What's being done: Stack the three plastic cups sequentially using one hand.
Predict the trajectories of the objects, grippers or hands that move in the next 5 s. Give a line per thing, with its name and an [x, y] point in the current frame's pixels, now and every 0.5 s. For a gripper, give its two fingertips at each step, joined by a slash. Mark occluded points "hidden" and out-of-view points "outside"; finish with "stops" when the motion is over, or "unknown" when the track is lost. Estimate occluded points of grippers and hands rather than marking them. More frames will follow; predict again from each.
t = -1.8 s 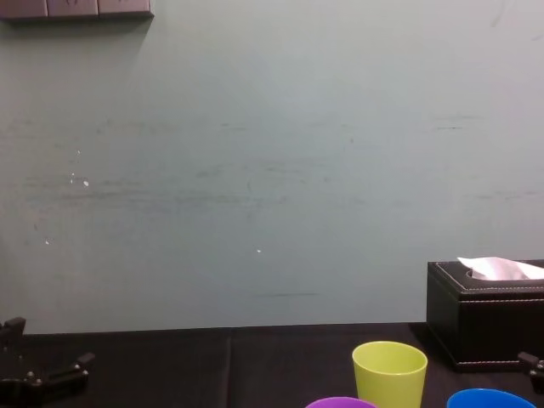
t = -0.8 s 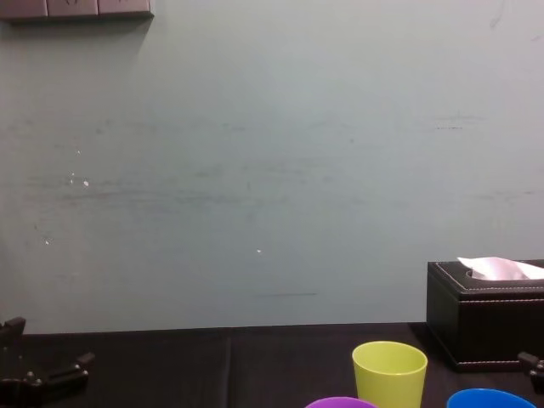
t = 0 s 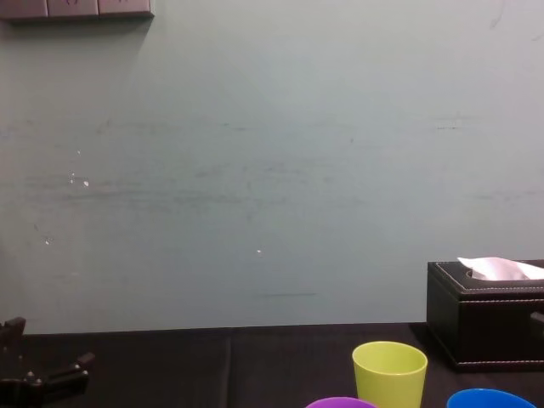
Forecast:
blue plastic cup: [490, 400] [490, 400] [490, 400] [490, 400] [490, 400] [490, 400] [490, 400] [490, 400] [490, 400] [488, 399] [481, 389]

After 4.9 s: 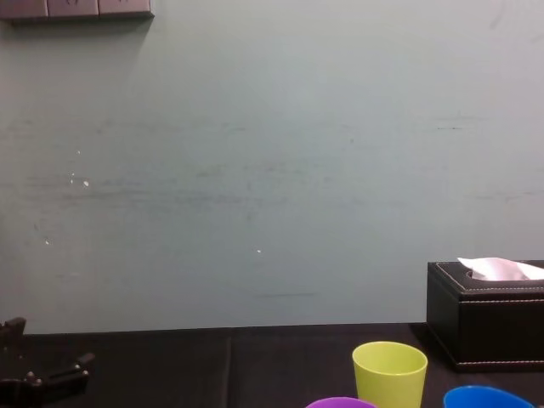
blue plastic cup: [486, 399] [458, 351] [430, 304] [403, 289] [385, 307] [382, 325] [386, 340] [387, 346] [386, 365] [386, 375] [386, 375]
right gripper: outside outside [377, 261]/[430, 252] [362, 268]/[414, 258] [347, 290]/[397, 277] [343, 309]/[393, 294] [348, 325]/[398, 309] [348, 333]/[399, 316] [346, 335]/[401, 315] [362, 336]/[421, 312] [391, 337]/[452, 309]

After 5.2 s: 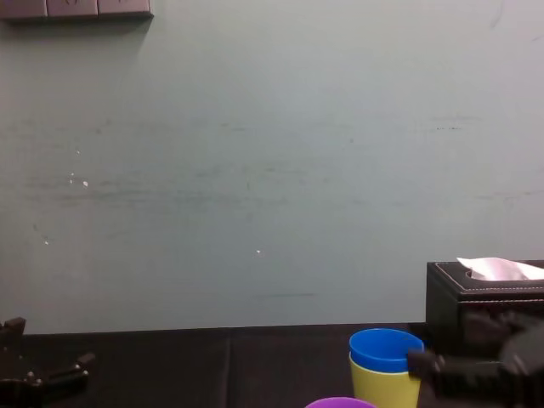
purple plastic cup: [341, 404] [341, 404] [341, 404] [341, 404] [340, 404] [338, 404] [337, 404] [341, 394] [357, 365] [372, 325] [382, 297]
right gripper: [410, 363]/[468, 326] outside outside outside outside outside outside [305, 400]/[368, 396] [320, 358]/[381, 335] [335, 310]/[392, 284] [345, 280]/[400, 260]

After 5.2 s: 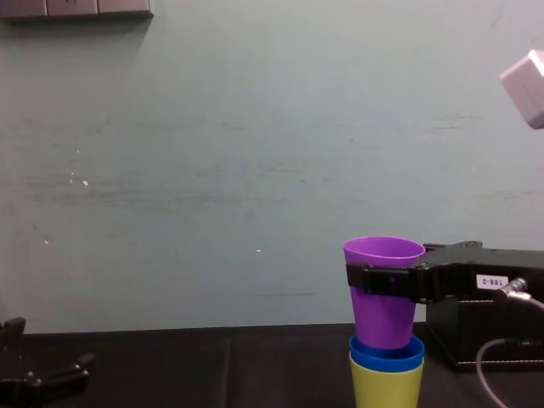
purple plastic cup: [384, 292] [385, 309] [386, 327] [387, 342] [388, 349] [388, 355] [388, 360] [388, 365] stops
right gripper: [348, 275]/[402, 256] [350, 293]/[403, 274] [351, 311]/[404, 292] [352, 327]/[405, 307] [353, 337]/[405, 315] [357, 325]/[411, 303] [361, 313]/[417, 290] [365, 301]/[422, 278] [450, 291]/[515, 274] [494, 319]/[542, 302] [491, 321]/[542, 304]

